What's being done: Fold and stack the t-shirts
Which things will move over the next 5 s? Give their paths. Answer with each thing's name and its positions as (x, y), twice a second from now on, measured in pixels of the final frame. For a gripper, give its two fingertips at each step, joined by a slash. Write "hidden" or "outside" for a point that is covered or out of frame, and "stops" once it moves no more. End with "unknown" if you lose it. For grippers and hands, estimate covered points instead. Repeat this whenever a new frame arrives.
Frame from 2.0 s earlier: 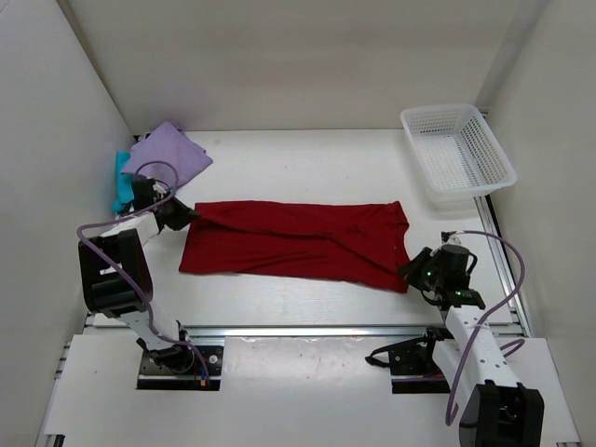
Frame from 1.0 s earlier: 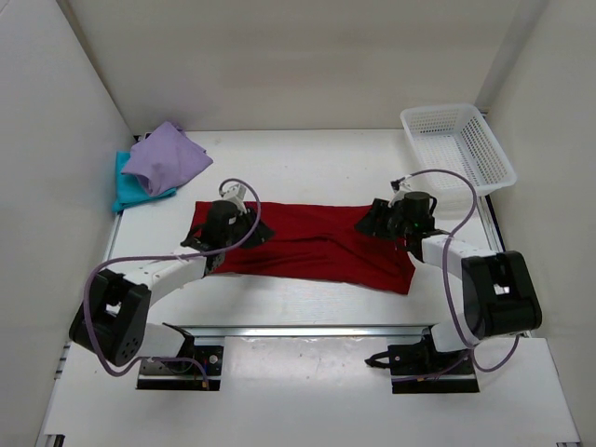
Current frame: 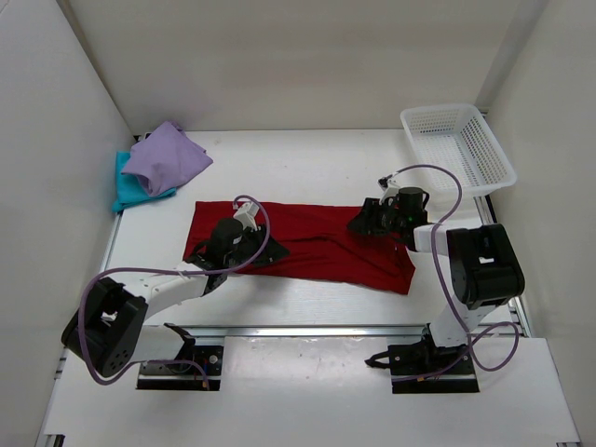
robot's left gripper: (285, 252)/(289, 251) (286, 251)/(290, 250) (285, 250)/(289, 249) (286, 242)/(291, 241) (329, 247)/(334, 246) (330, 266)/(335, 266) (343, 227)/(348, 226) (309, 214)/(313, 212) (306, 218)/(309, 215) (294, 213)/(297, 210) (299, 208)/(302, 204)
robot's right gripper: (347, 225)/(355, 225) (347, 238)/(347, 238) (342, 256)/(342, 256) (343, 259)/(346, 259) (359, 272)/(359, 272) (386, 237)/(386, 237) (398, 208)/(402, 210) (395, 209)/(395, 210) (392, 207)/(393, 207) (401, 216)/(401, 216) (400, 204)/(405, 208)

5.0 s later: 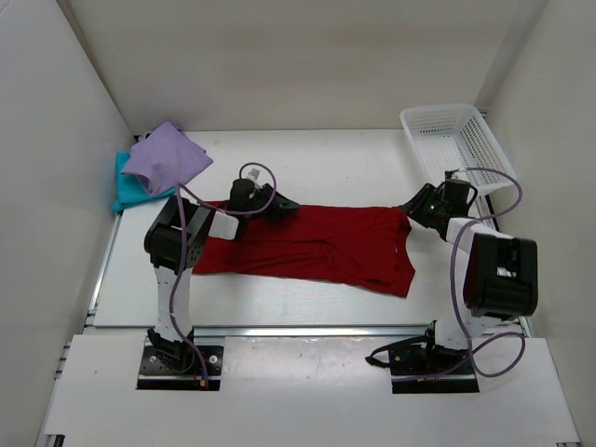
red t-shirt: (301, 244) (301, 244) (300, 210) (298, 198) (298, 197) (298, 197) (314, 223) (312, 220) stops
robot's left gripper: (297, 209)/(300, 205) (308, 205)/(312, 203) (281, 226)/(285, 224) (281, 236)/(286, 234) (271, 214)/(278, 214) (266, 226)/(271, 225) (270, 261)/(281, 261) (276, 267)/(286, 267) (278, 268)/(289, 268) (238, 258)/(253, 254) (243, 271)/(246, 270)
robot's right gripper: (401, 207)/(406, 210) (360, 243)/(360, 243) (337, 163)/(337, 163) (348, 152)/(348, 152) (300, 241)/(306, 241) (280, 238)/(280, 238) (350, 230)/(361, 234) (377, 196)/(387, 202) (349, 154)/(353, 155) (346, 208)/(356, 209) (332, 286)/(340, 286)

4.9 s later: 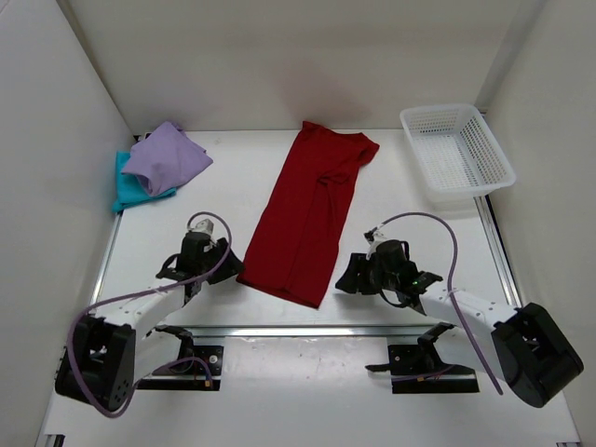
red t-shirt: (307, 214) (313, 229) (315, 233) (315, 233) (314, 226) (313, 214) (314, 202) stops
robot's left gripper: (229, 272)/(244, 266) (268, 293)/(268, 293) (257, 293)/(279, 289) (265, 302)/(275, 302) (271, 317)/(271, 317) (276, 254)/(276, 254) (277, 209)/(277, 209) (278, 208)/(281, 207) (275, 203)/(279, 200) (285, 246)/(288, 245) (280, 256)/(282, 255)
robot's right gripper: (336, 285)/(346, 285) (341, 290)/(350, 290) (352, 305)/(360, 306) (351, 315)/(357, 316) (348, 327)/(348, 327) (355, 255)/(355, 255) (354, 213)/(354, 213) (351, 206)/(352, 206) (338, 192)/(338, 192) (311, 229)/(311, 229) (309, 222)/(309, 222)

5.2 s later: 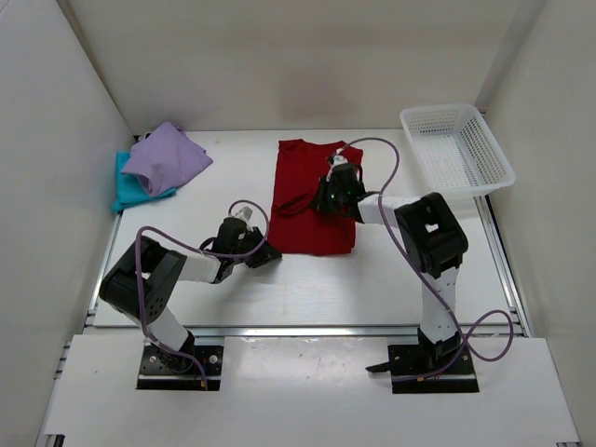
red t-shirt: (314, 197) (314, 197) (314, 198) (314, 199) (314, 199) (315, 202) (312, 237) (320, 218) (321, 204) (320, 195) (319, 186)
robot's left gripper: (279, 256)/(281, 255) (276, 244)/(279, 242) (272, 240)/(274, 238) (254, 244)/(271, 231) (265, 246)/(271, 242) (271, 249)/(271, 249) (257, 286)/(257, 286) (275, 212)/(275, 212) (271, 171)/(271, 171) (245, 177)/(264, 162) (275, 189)/(285, 184)
robot's right gripper: (312, 202)/(312, 202) (332, 196)/(332, 196) (347, 243)/(347, 243) (349, 244)/(357, 245) (344, 251)/(349, 253) (345, 253)/(345, 253) (341, 302)/(341, 302) (364, 219)/(364, 219) (354, 160)/(354, 160) (349, 150)/(359, 153) (348, 181)/(359, 184)

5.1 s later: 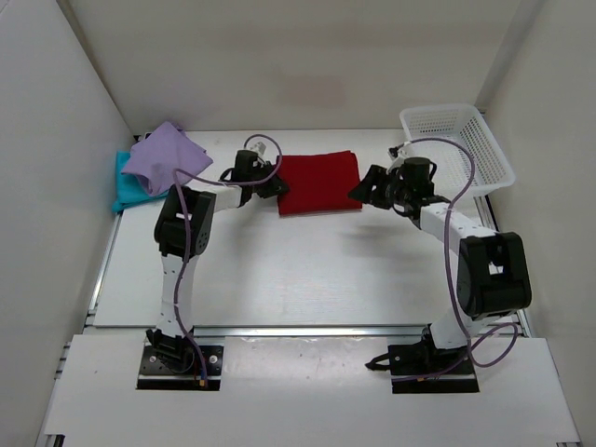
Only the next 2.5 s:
red t-shirt: (319, 183) (305, 157) (251, 148) (193, 159) (184, 159) (181, 159)
robot's left gripper: (286, 188)/(289, 187) (306, 126)/(307, 125) (145, 139)/(150, 133) (144, 167)/(159, 144) (129, 185)/(145, 160) (267, 203)/(292, 197)
robot's right gripper: (348, 194)/(359, 197) (359, 215)/(369, 218) (350, 224)/(359, 225) (339, 240)/(348, 240) (333, 249)/(352, 248) (335, 260)/(355, 257)

